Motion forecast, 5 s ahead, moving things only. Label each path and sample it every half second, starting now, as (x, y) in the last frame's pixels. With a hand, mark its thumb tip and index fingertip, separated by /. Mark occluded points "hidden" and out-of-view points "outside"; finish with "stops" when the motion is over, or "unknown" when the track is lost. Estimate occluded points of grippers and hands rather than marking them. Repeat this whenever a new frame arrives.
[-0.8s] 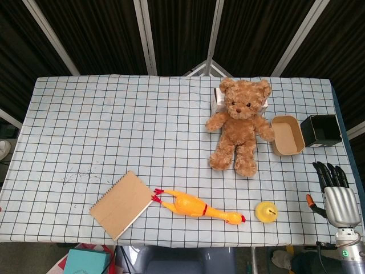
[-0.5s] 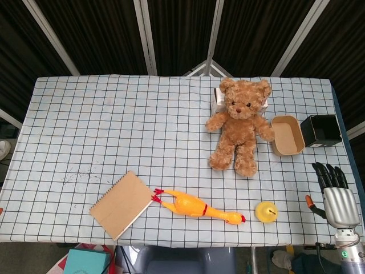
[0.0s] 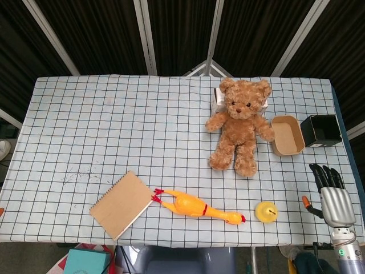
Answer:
right robot hand: (304, 196)/(310, 164) (286, 174)/(298, 144) (274, 154)/(287, 131) (264, 145)/(275, 125) (260, 140)/(268, 125) (261, 136)/(268, 124) (261, 134)/(268, 124) (259, 131)/(265, 120) (260, 132)/(266, 122) (262, 134)/(268, 124) (262, 135)/(269, 124)

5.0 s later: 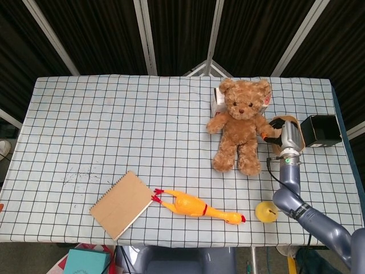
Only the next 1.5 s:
right robot hand: (262, 135)/(269, 124) (262, 133)/(269, 123) (263, 135)/(270, 124) (271, 143)/(281, 125)

